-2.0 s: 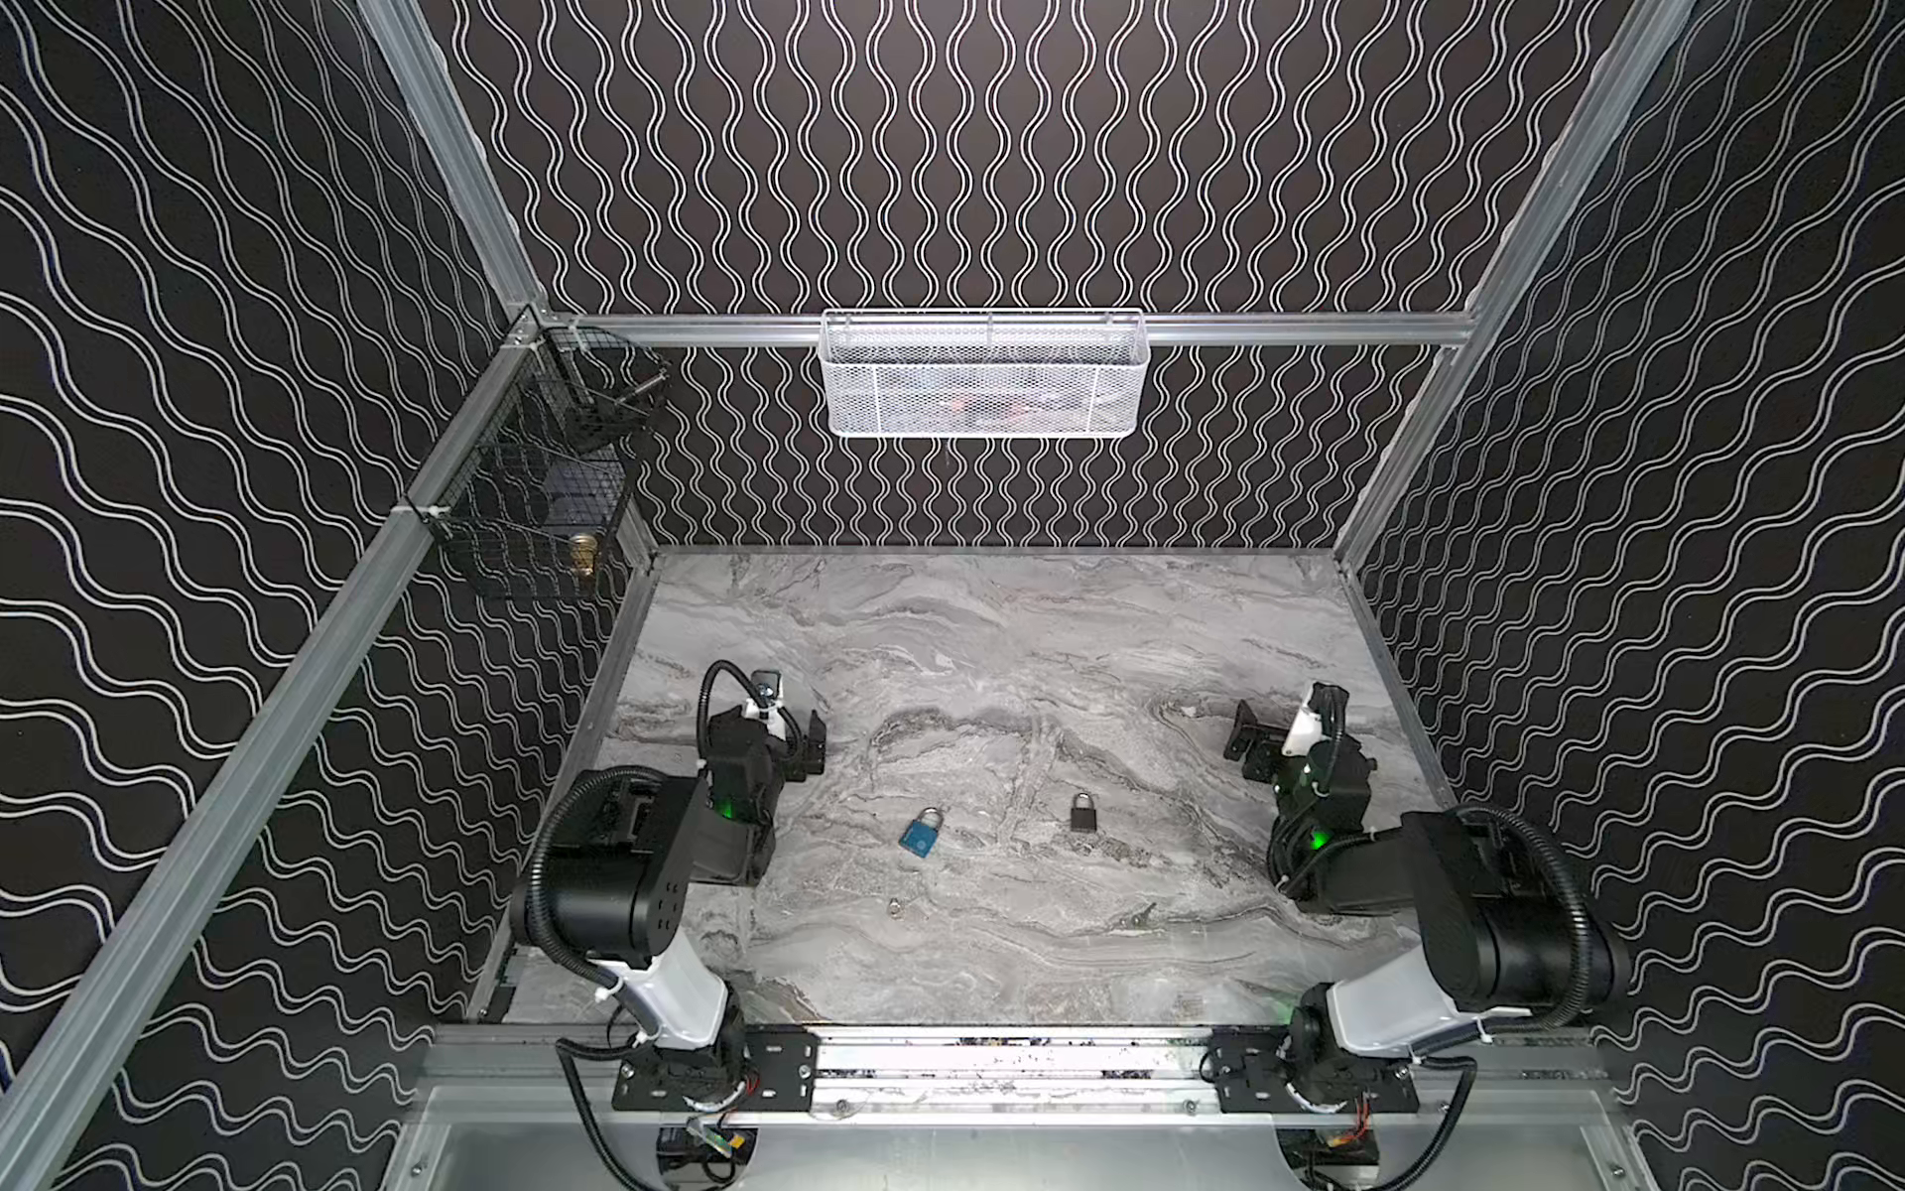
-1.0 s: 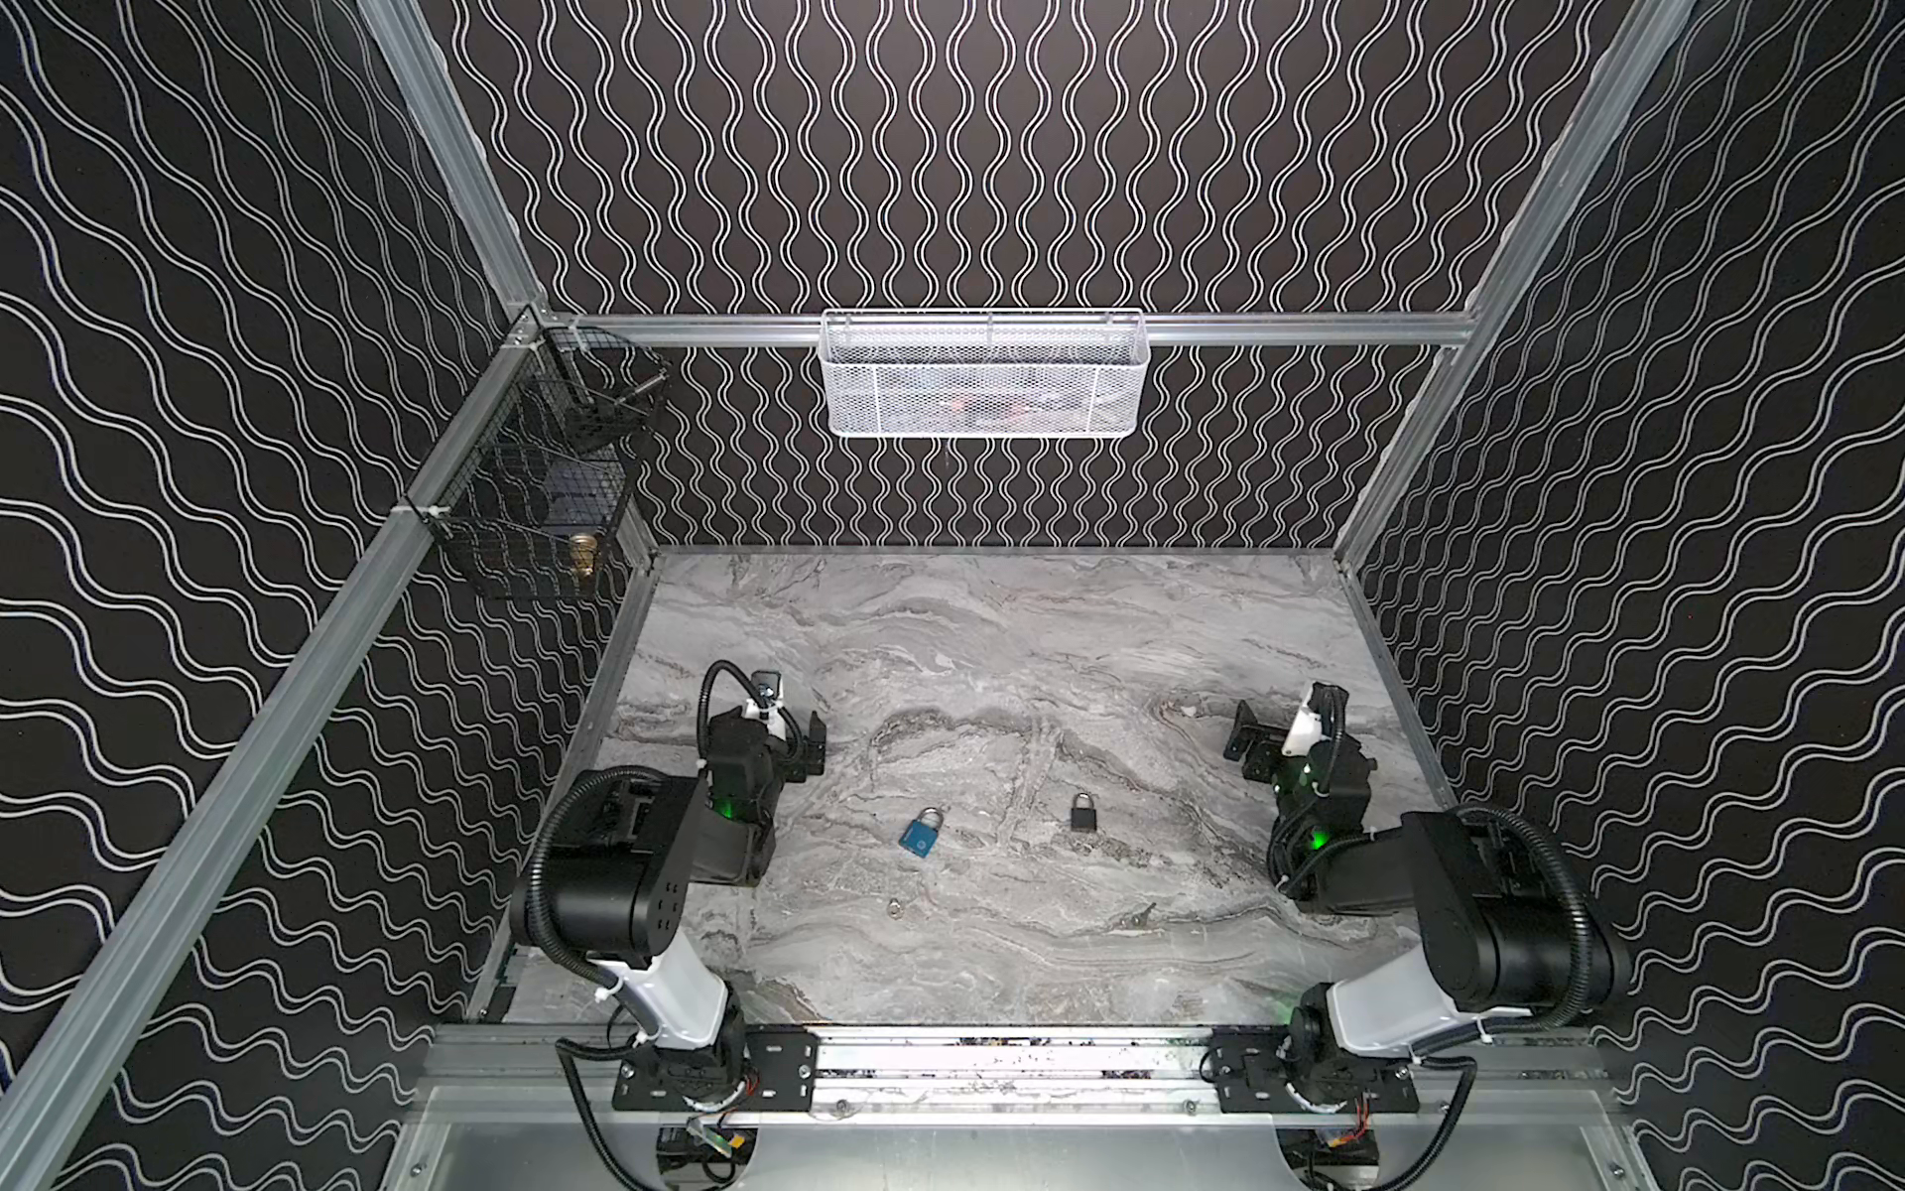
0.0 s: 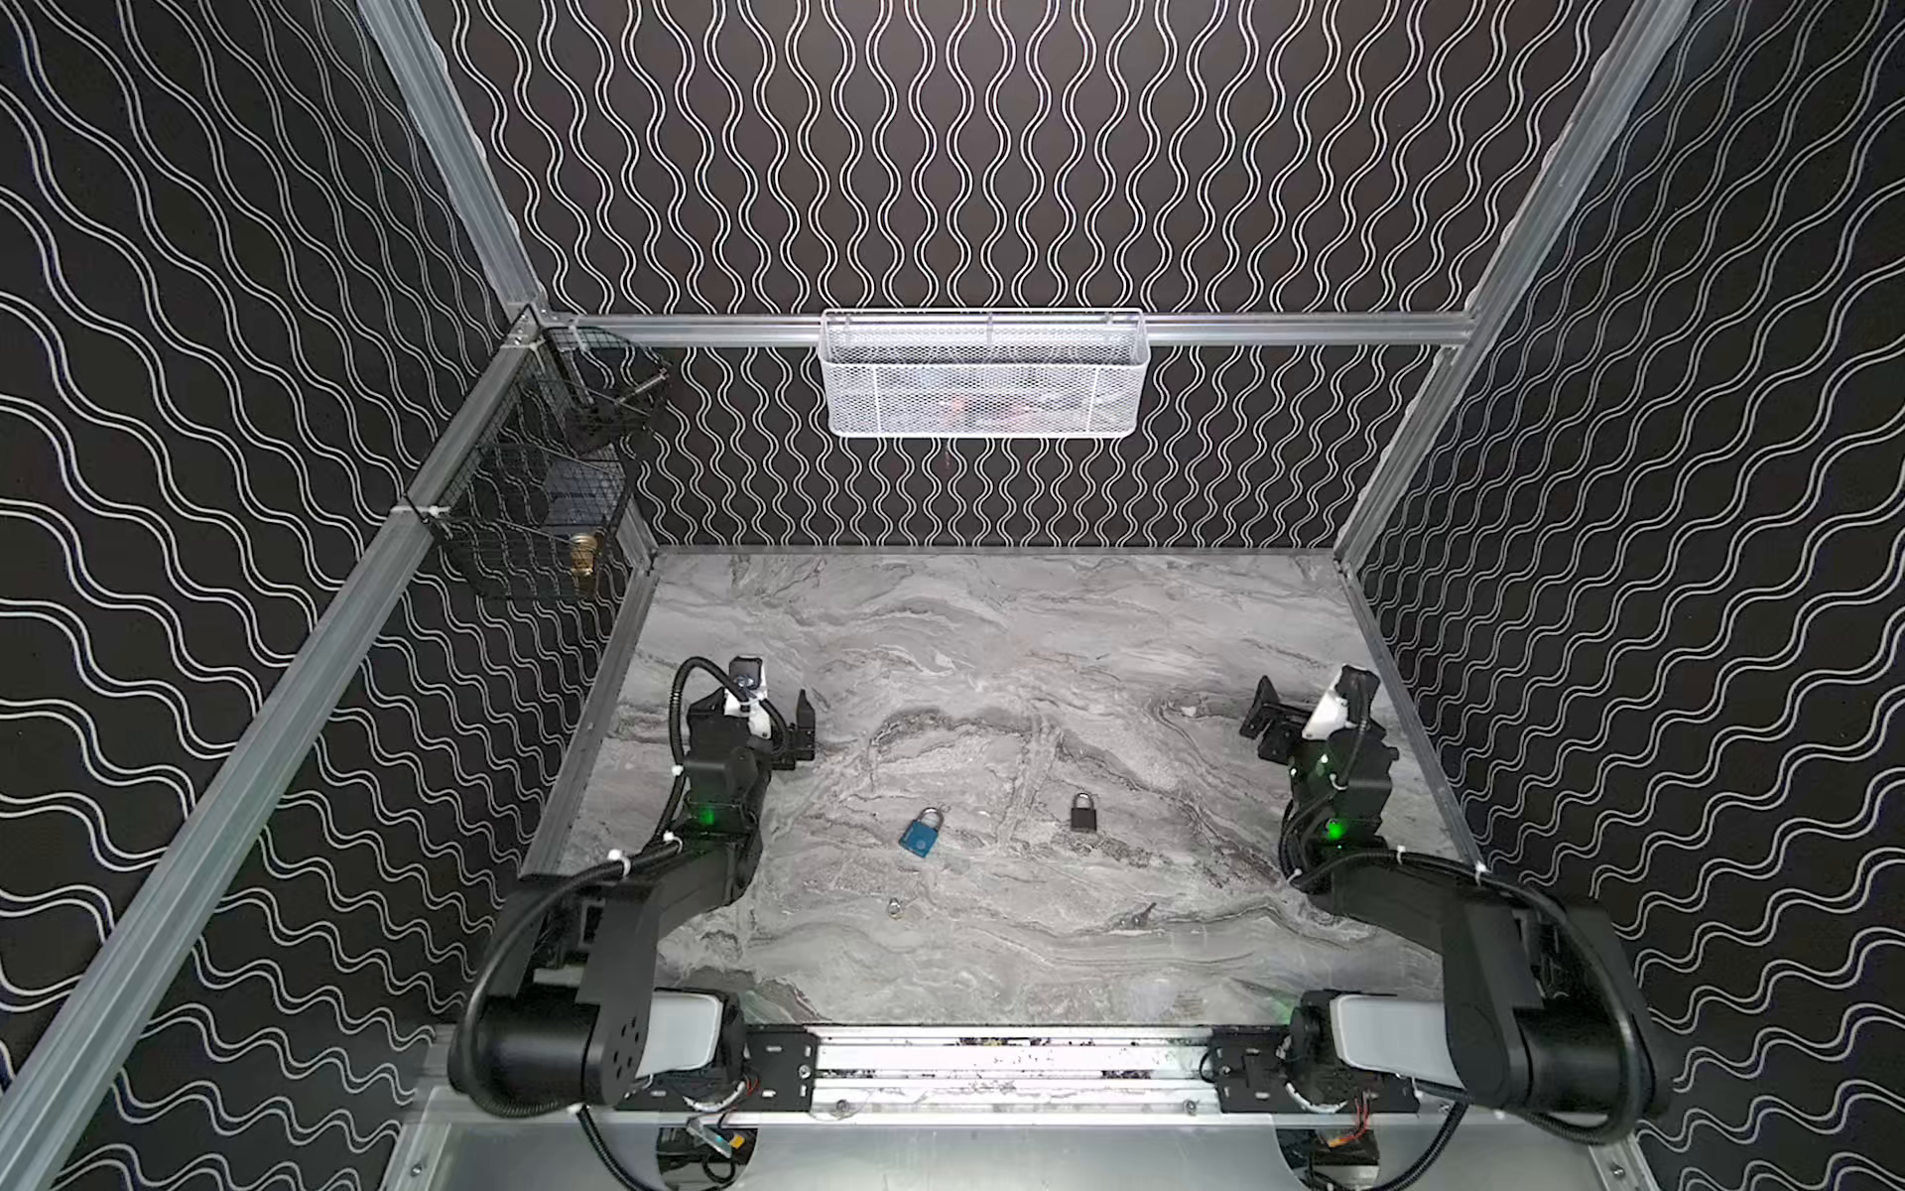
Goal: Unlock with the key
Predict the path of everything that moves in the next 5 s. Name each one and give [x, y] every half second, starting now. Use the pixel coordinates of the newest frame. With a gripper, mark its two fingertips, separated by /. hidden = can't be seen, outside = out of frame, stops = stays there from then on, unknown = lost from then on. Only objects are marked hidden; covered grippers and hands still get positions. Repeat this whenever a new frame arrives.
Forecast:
robot's left gripper: [727, 692]/[800, 694] [730, 678]/[799, 662] [777, 728]/[832, 700] [830, 774]/[886, 757] [872, 809]/[930, 799] [904, 834]/[965, 830] [905, 827]/[968, 824] [890, 828]/[955, 823] stops
robot's right gripper: [1266, 681]/[1341, 700] [1274, 664]/[1331, 705] [1224, 714]/[1276, 753] [1160, 783]/[1221, 811] [1132, 863]/[1194, 883] [1124, 905]/[1183, 925] [1109, 910]/[1167, 929] [1097, 913]/[1156, 930] [1066, 898]/[1125, 911] [1060, 882]/[1117, 887] [1072, 901]/[1128, 909]

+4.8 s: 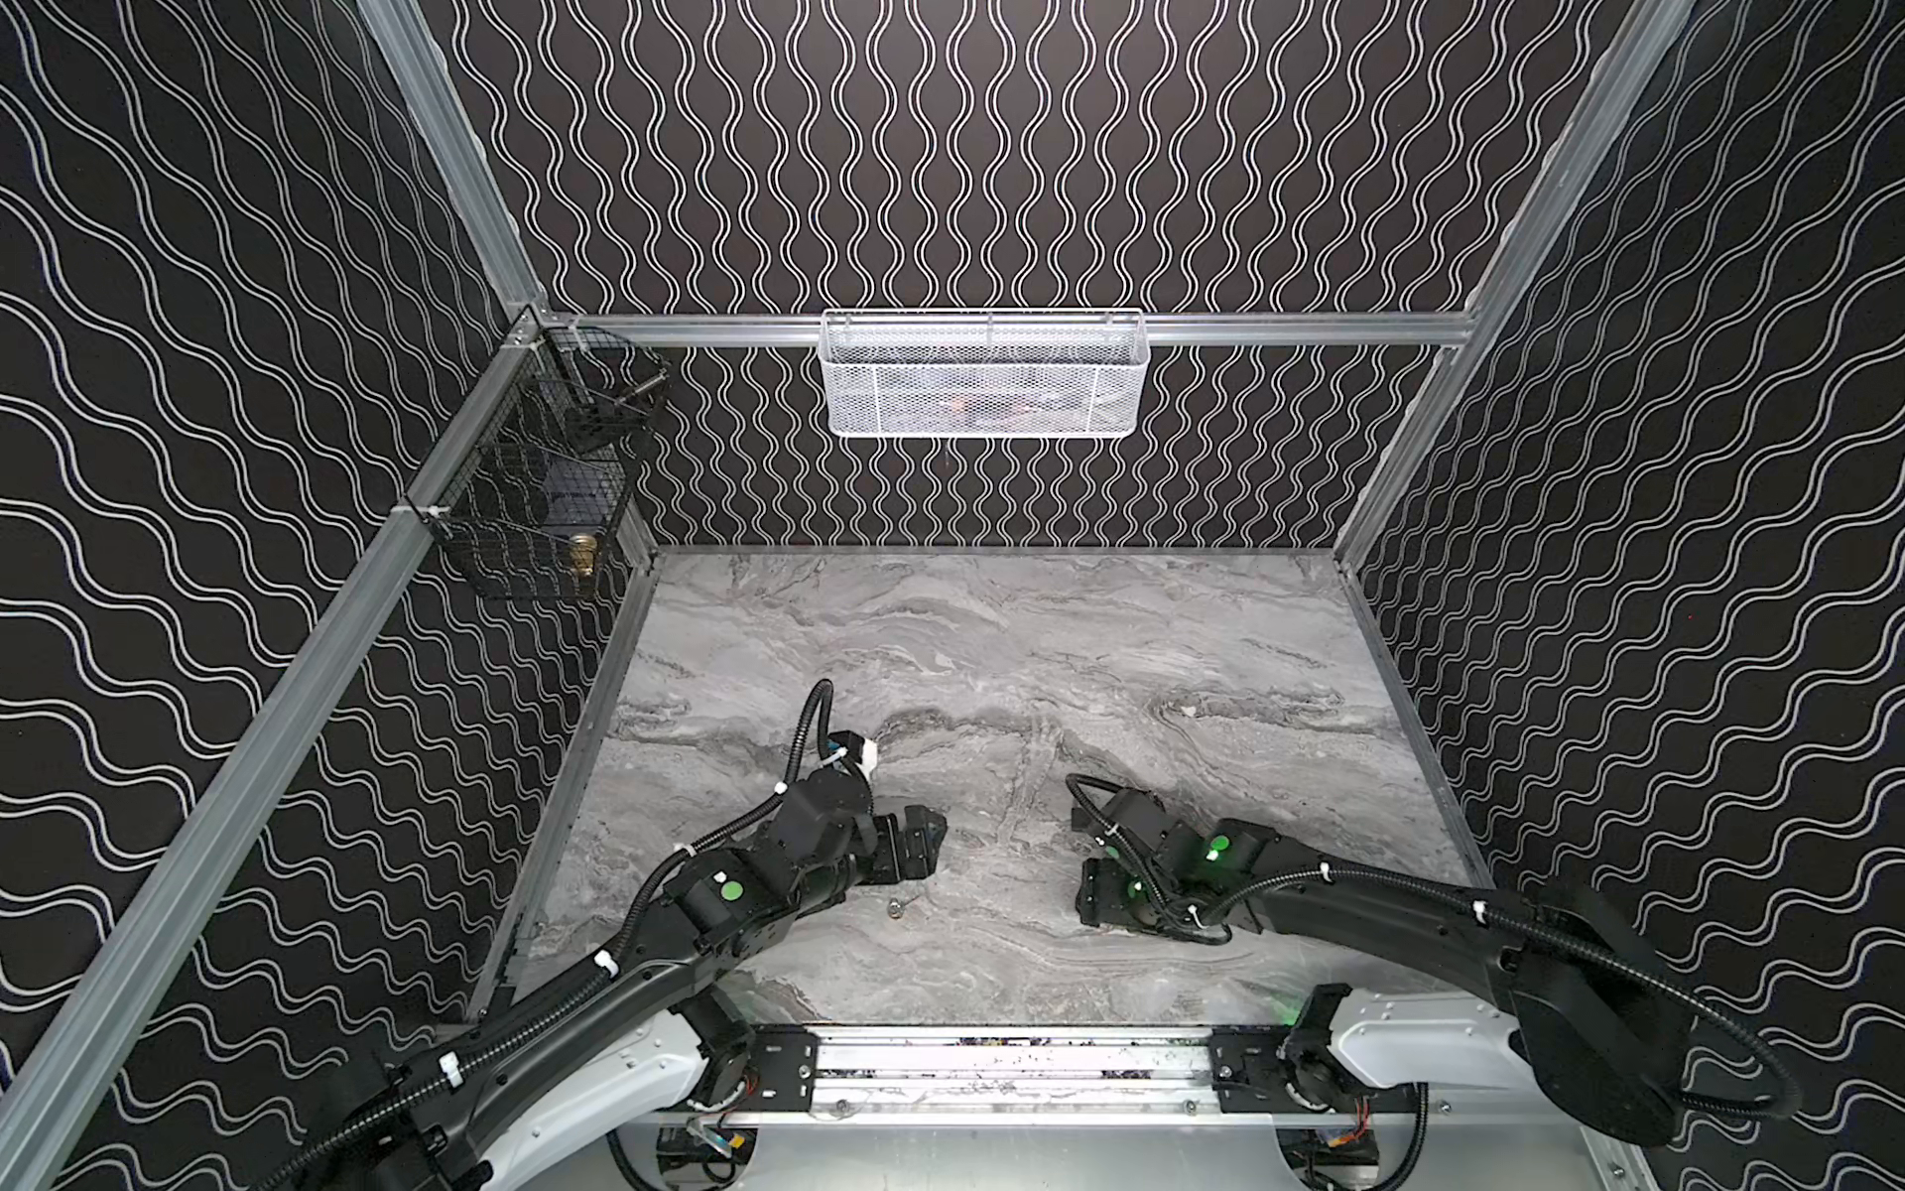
robot's right gripper: [1080, 905]/[1137, 912] [1057, 890]/[1112, 896] [1062, 877]/[1107, 879] [1091, 905]/[1118, 906] [1085, 905]/[1111, 904] [1091, 907]/[1113, 906] [1080, 906]/[1091, 905] stops

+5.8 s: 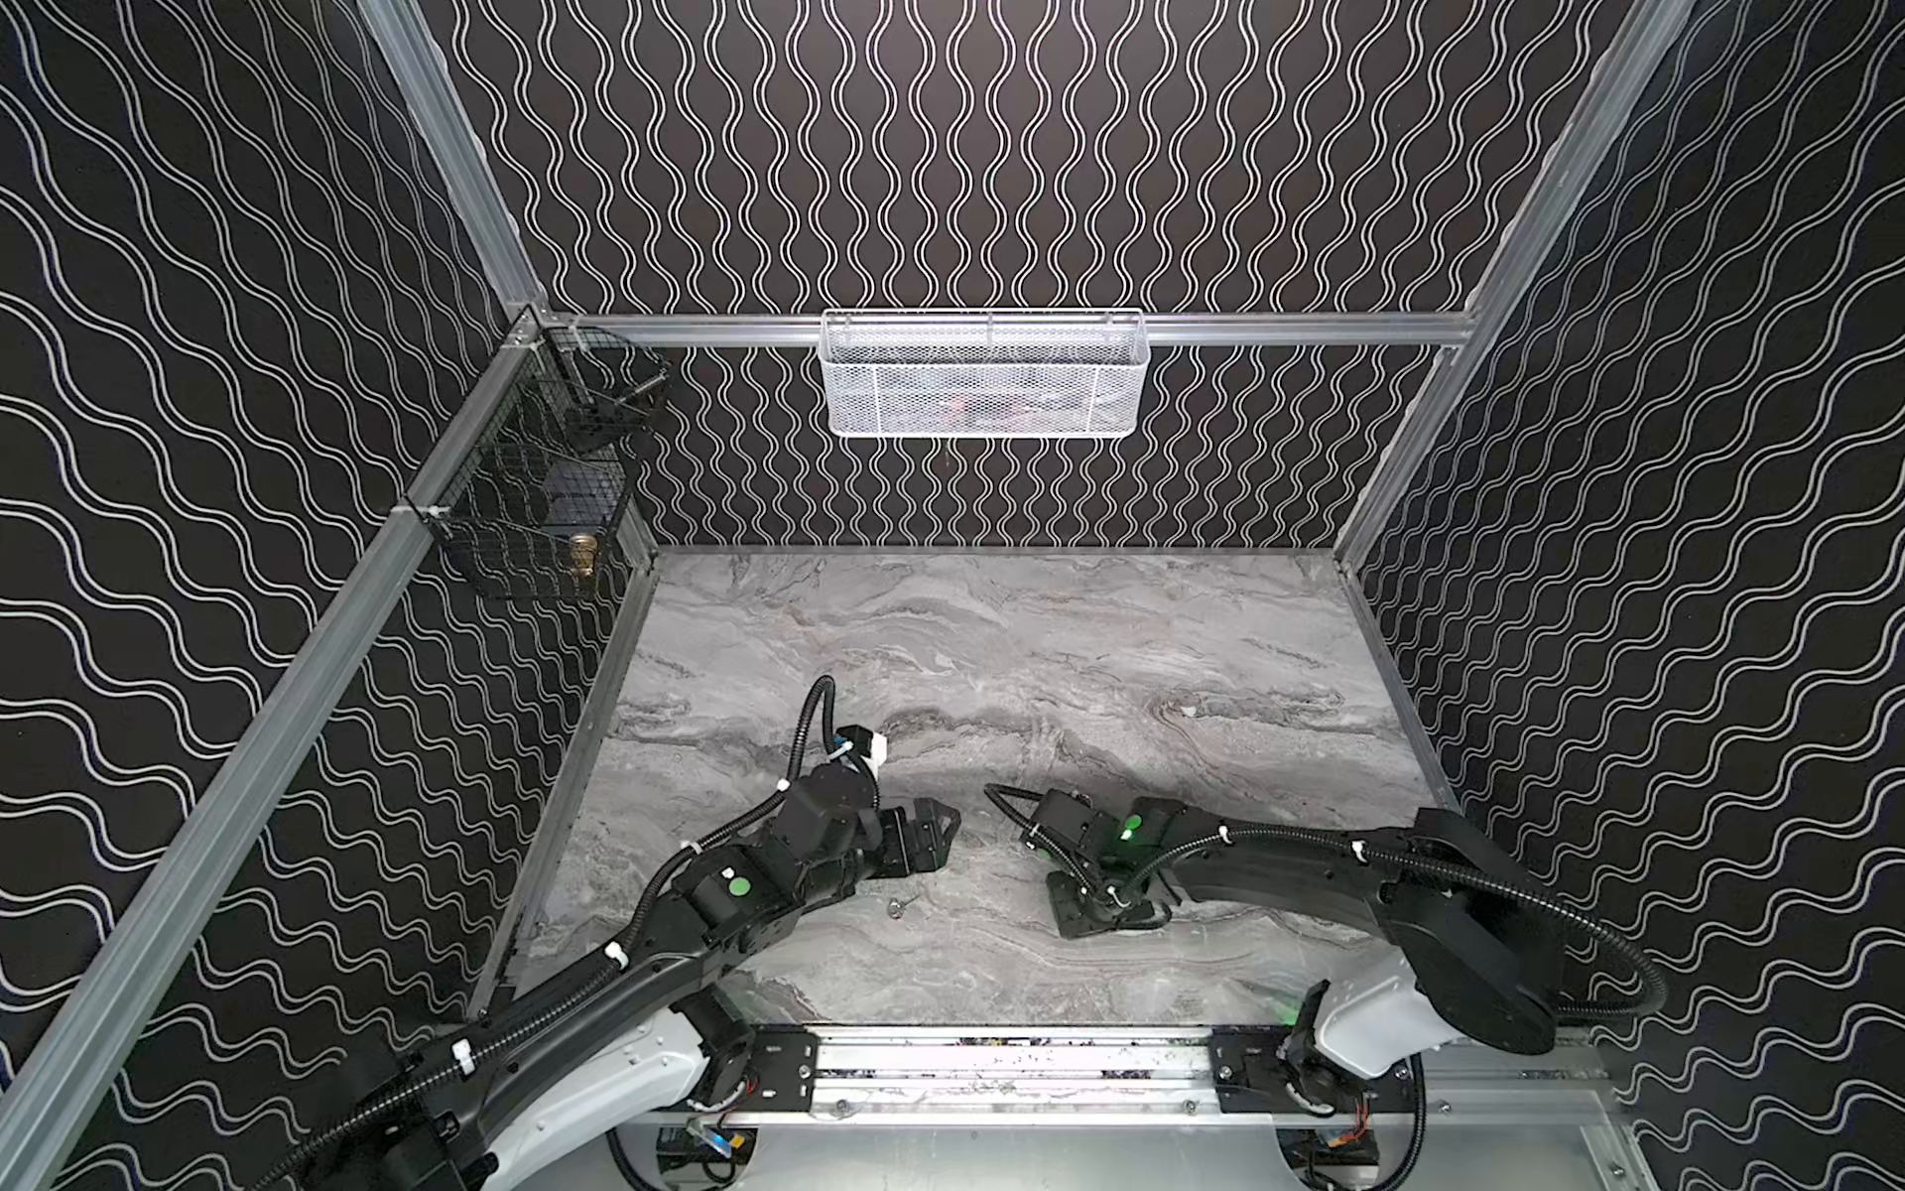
robot's left gripper: [893, 825]/[958, 817] [893, 825]/[958, 817] [892, 825]/[956, 817] [887, 830]/[952, 821] [891, 833]/[954, 822] [911, 824]/[964, 804] [941, 806]/[974, 759] [959, 785]/[977, 725] [955, 776]/[962, 724] [946, 759]/[949, 732] [943, 752]/[944, 743]
robot's right gripper: [1076, 916]/[1085, 914] [1074, 920]/[1096, 913] [1054, 932]/[1076, 925] [1070, 937]/[1085, 932] [1074, 927]/[1077, 926] [1052, 876]/[1052, 876] [1006, 804]/[1006, 804] [956, 778]/[956, 778] [937, 776]/[937, 775] [949, 788]/[950, 788] [955, 786]/[955, 786]

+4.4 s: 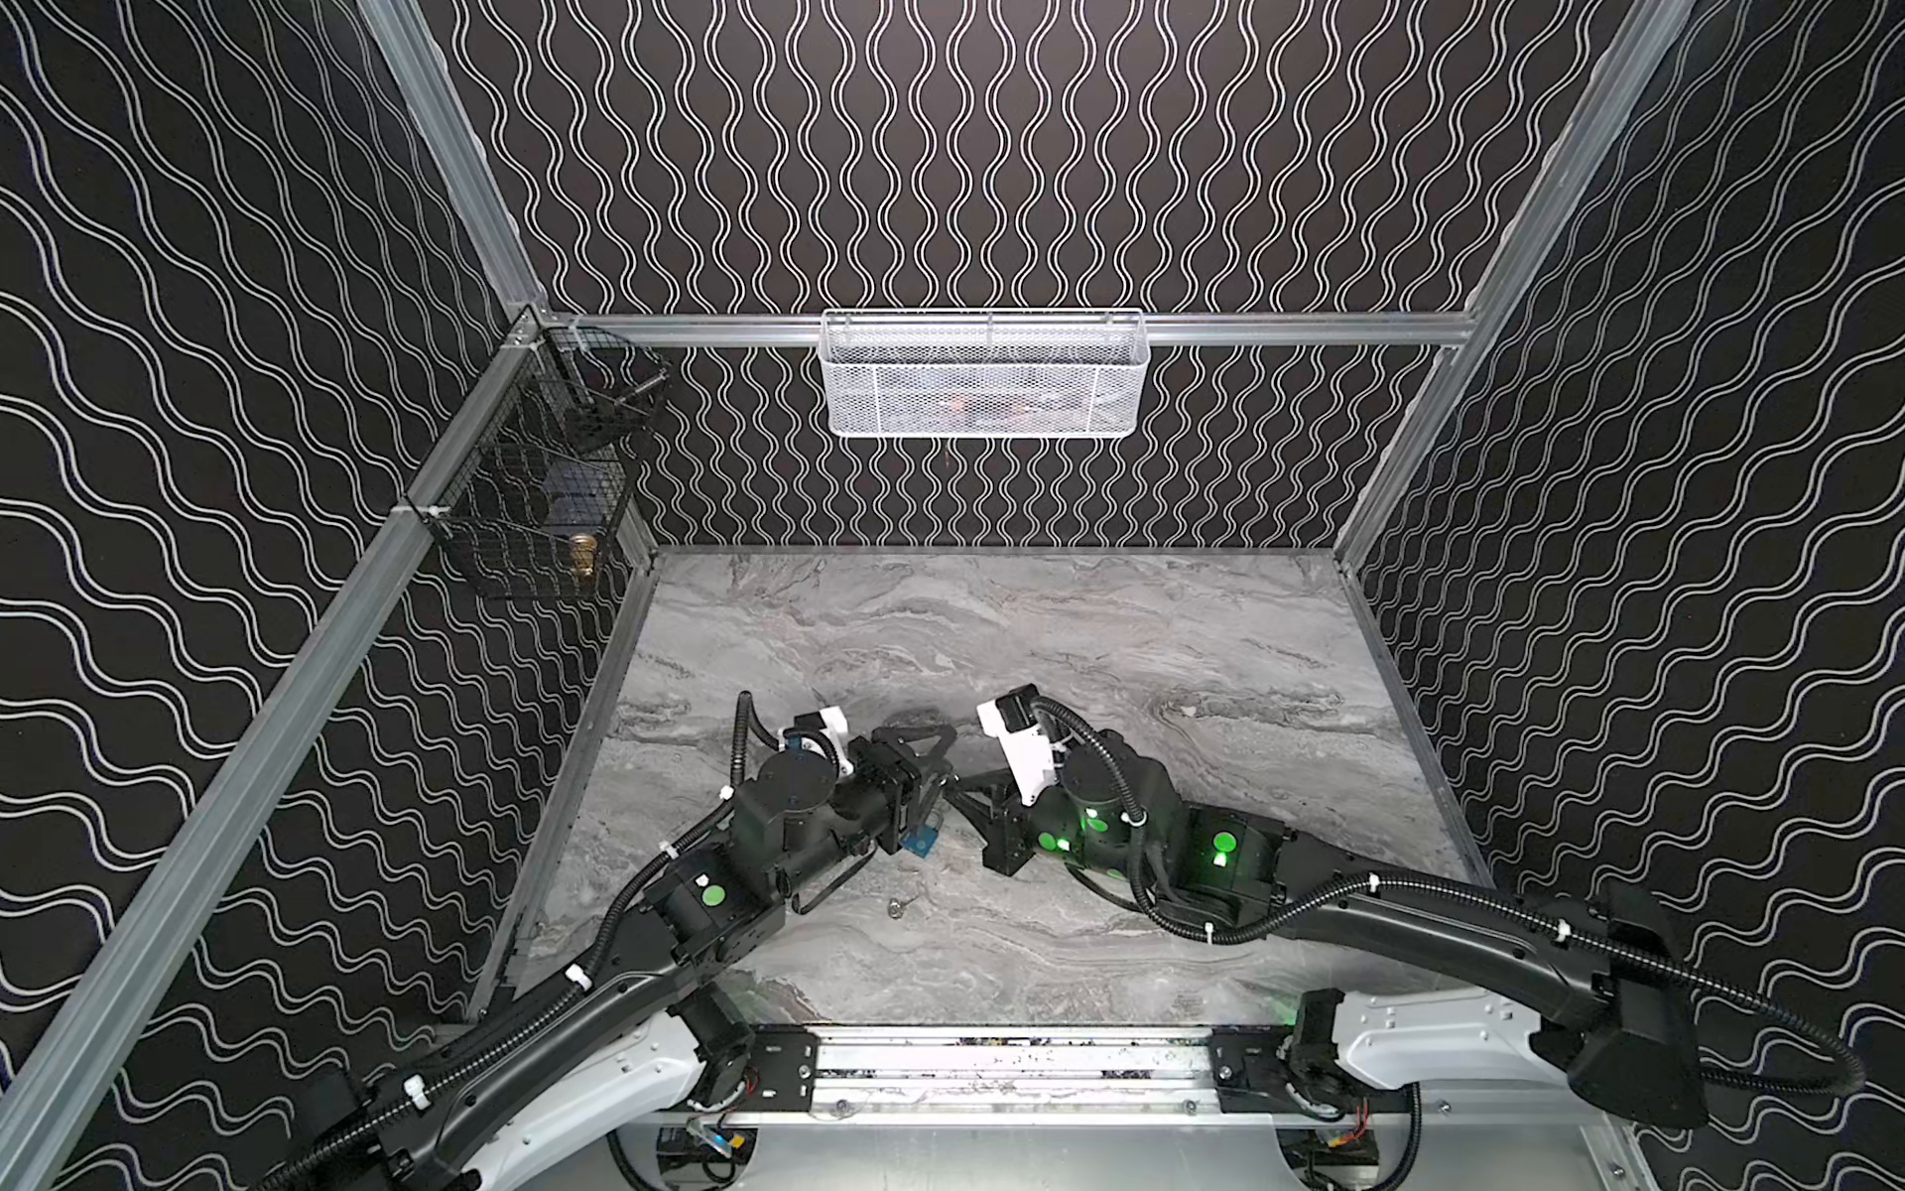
small silver key: [941, 780] [949, 778] [949, 780] [929, 771] [958, 750] [965, 742] [969, 737] [974, 734] [989, 730] [1047, 744] [1111, 793]
robot's left gripper: [949, 762]/[952, 731] [944, 752]/[945, 741] [942, 749]/[942, 748] [925, 737]/[926, 737] [956, 709]/[956, 709] [970, 699]/[970, 699] [971, 695]/[971, 695] [974, 695]/[974, 695] [969, 684]/[983, 691] [945, 680]/[979, 678] [1005, 760]/[1059, 763]
robot's right gripper: [947, 788]/[947, 788] [954, 786]/[955, 785] [957, 791]/[958, 790] [954, 793]/[984, 772] [982, 772]/[998, 762] [968, 751]/[978, 744] [968, 749]/[971, 745] [972, 745]/[973, 744] [984, 737]/[984, 736] [1051, 745]/[1052, 745] [1120, 806]/[1120, 806]

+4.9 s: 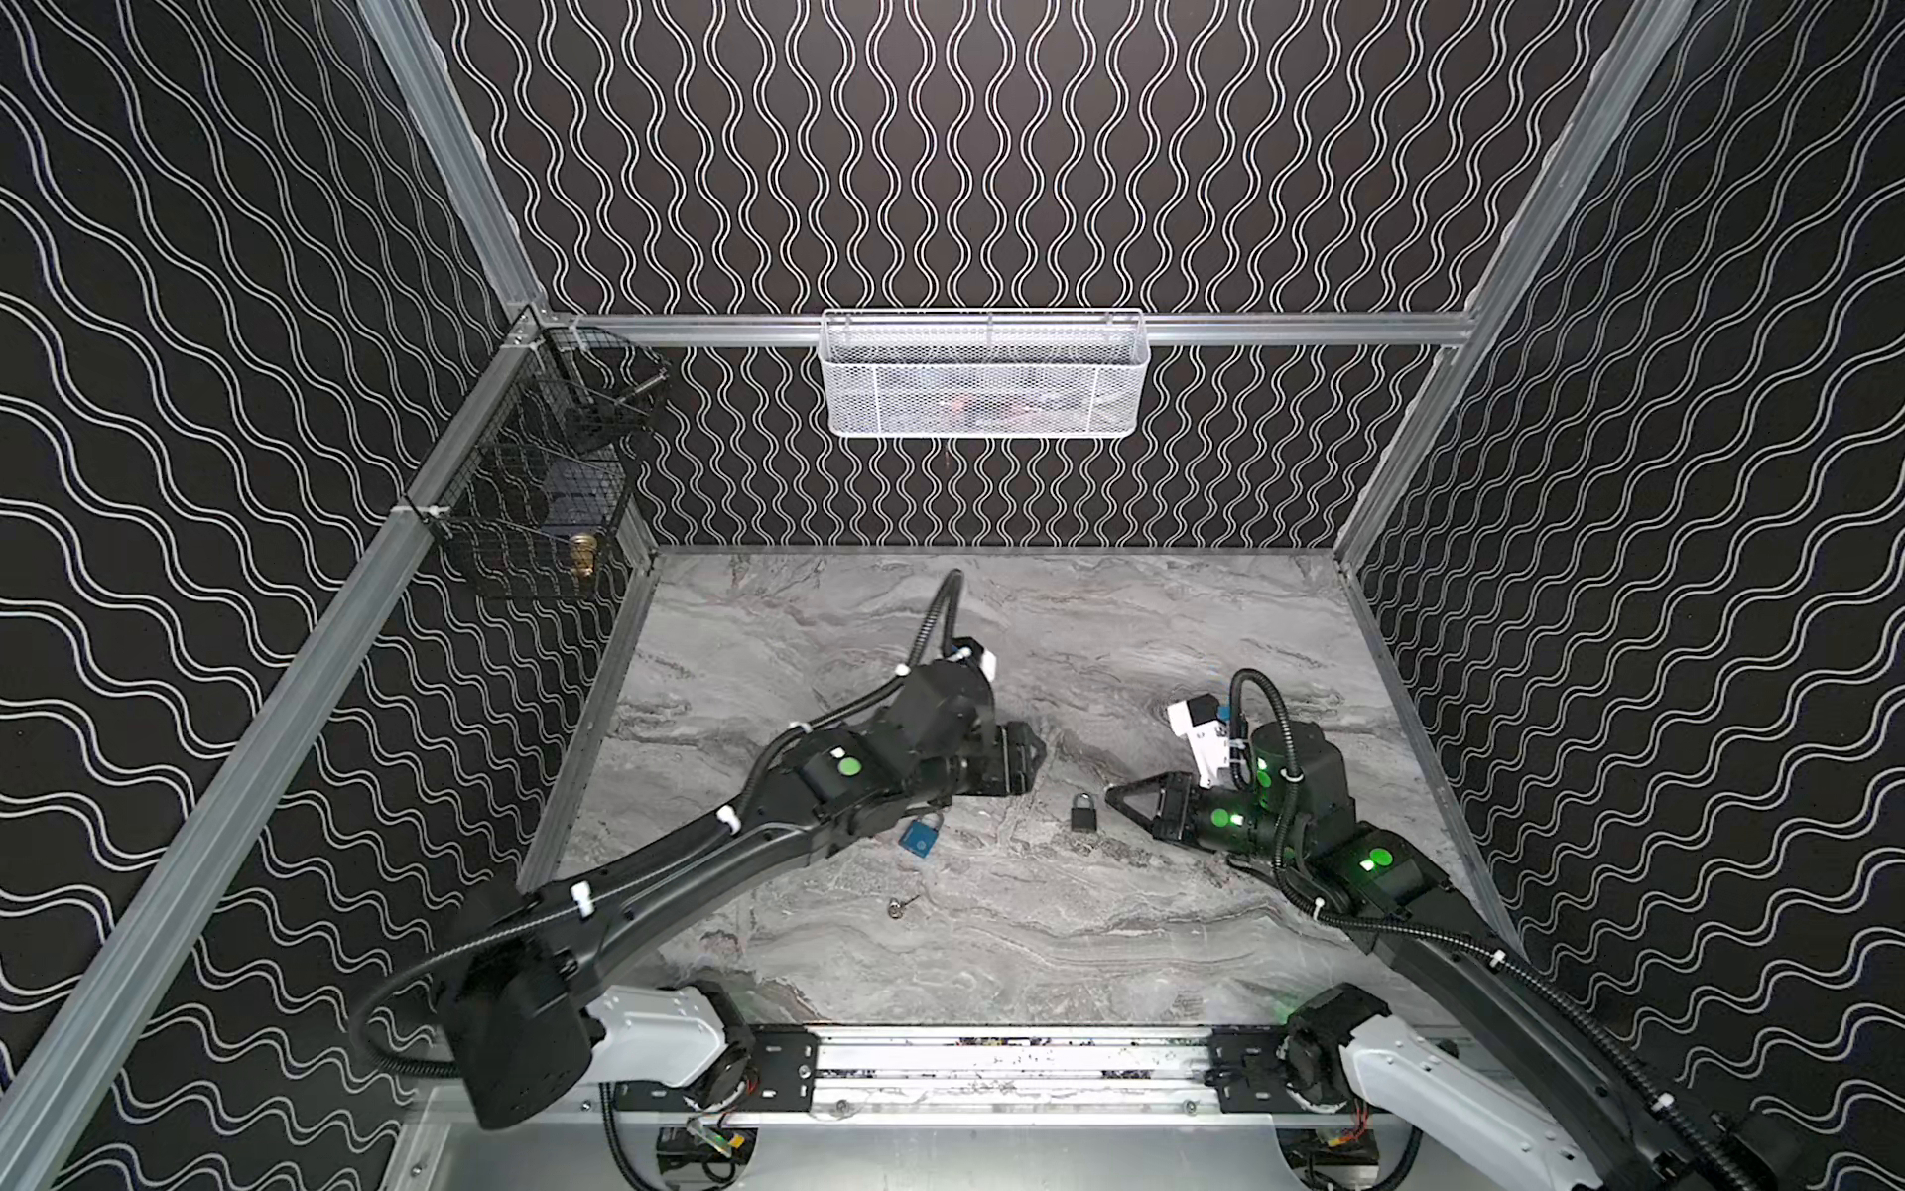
small silver key: [1104, 786] [1136, 823] [1140, 837] [1143, 837] [1143, 837] [1140, 834] [1140, 834] [1137, 834] [1098, 839] [1043, 840] [988, 821]
robot's left gripper: [993, 749]/[1043, 747] [1046, 785]/[1101, 794] [1065, 810]/[1118, 822] [1061, 815]/[1108, 823] [1059, 818]/[1095, 824] [1045, 826]/[1071, 830] [1046, 827]/[1074, 831] [1049, 825]/[1071, 827] [1023, 806]/[1046, 805] [988, 772]/[1011, 764] [956, 770]/[978, 758]
robot's right gripper: [1108, 793]/[1108, 793] [1144, 836]/[1144, 836] [1148, 845]/[1149, 846] [1151, 844]/[1152, 844] [1151, 844]/[1151, 845] [1149, 841]/[1149, 841] [1148, 842]/[1148, 842] [1147, 842]/[1147, 843] [1121, 851]/[1121, 851] [1050, 852]/[1050, 852] [997, 829]/[997, 829]

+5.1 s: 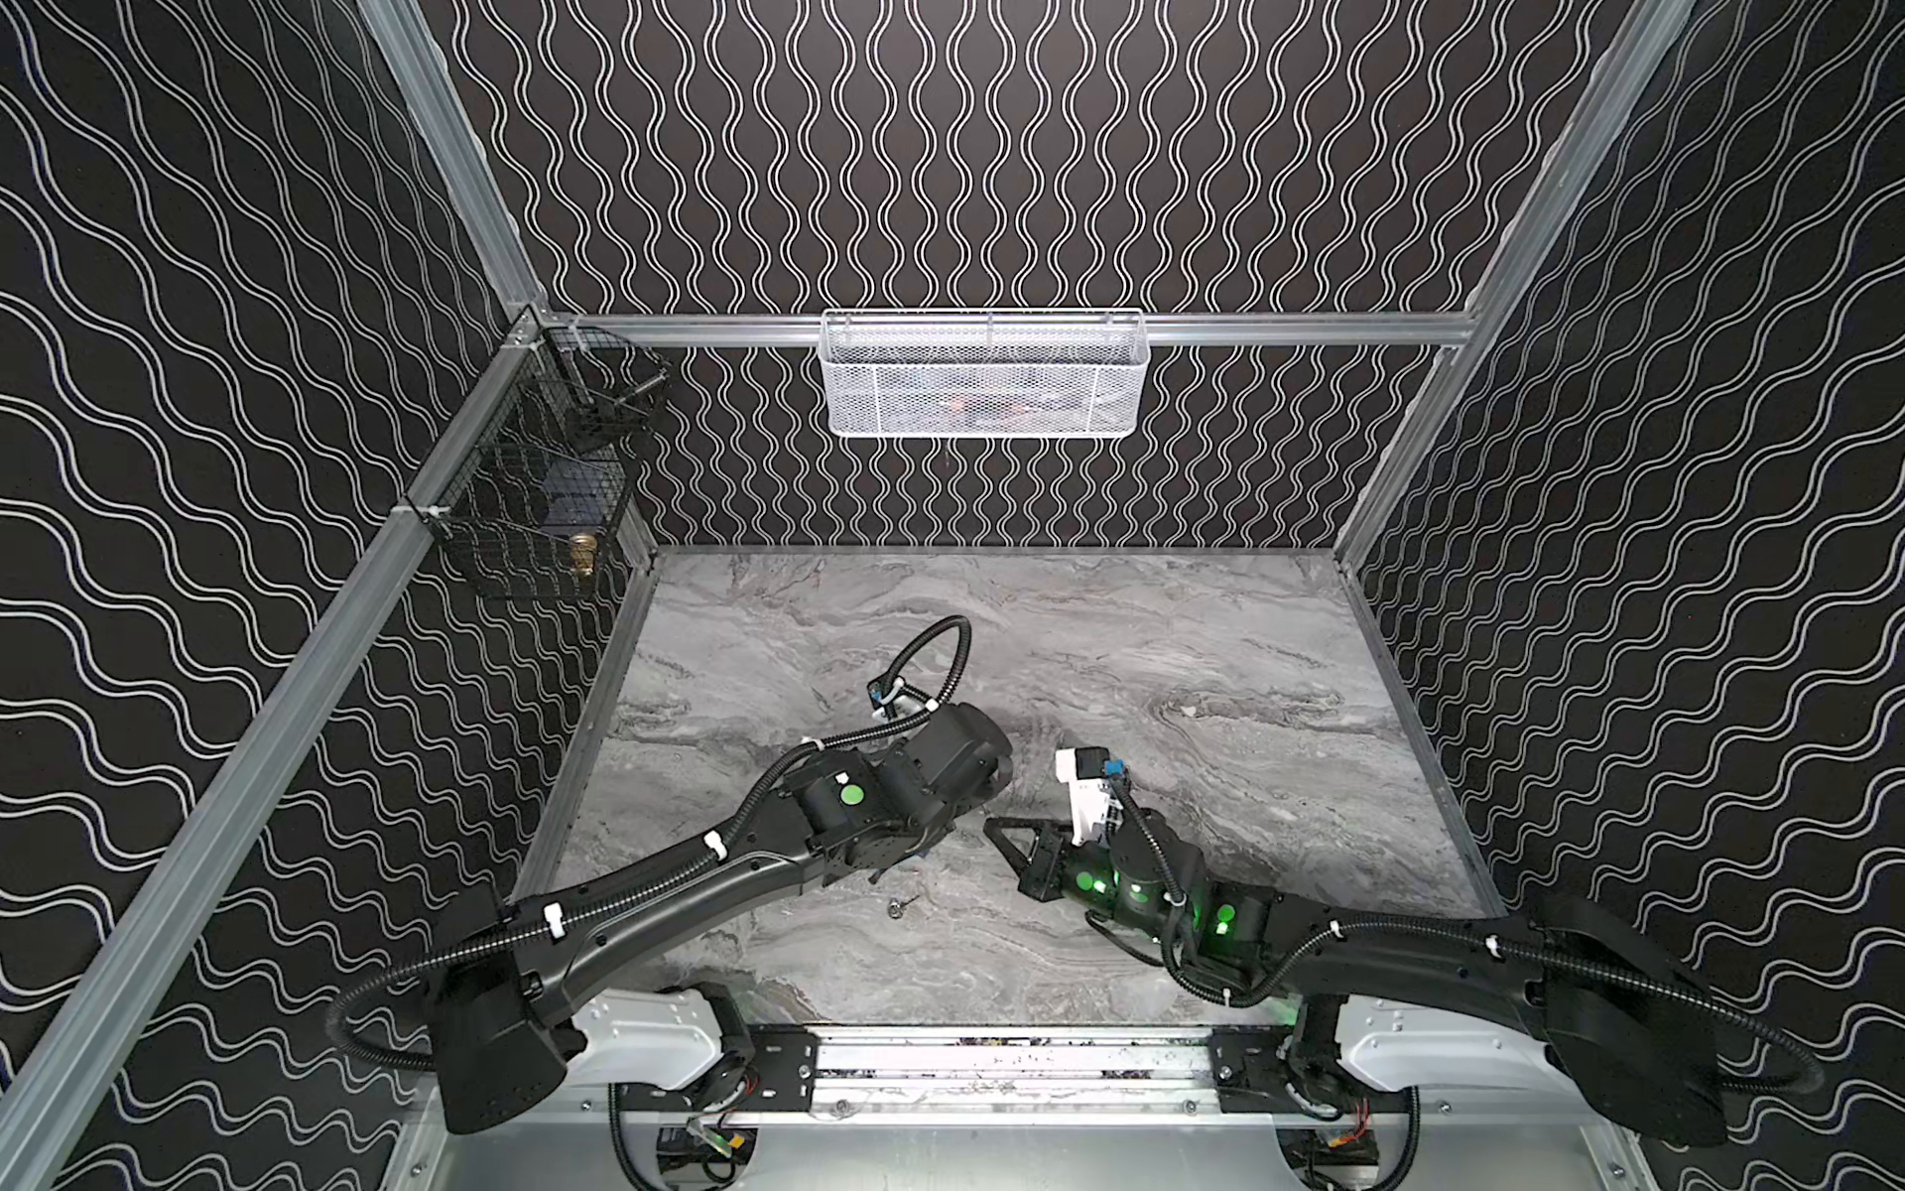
robot's right gripper: [990, 823]/[990, 823] [974, 806]/[975, 806] [976, 800]/[976, 800] [975, 801]/[976, 801] [977, 804]/[978, 804] [980, 800]/[981, 800] [978, 798]/[978, 798] [972, 800]/[972, 800] [977, 792]/[977, 792] stops

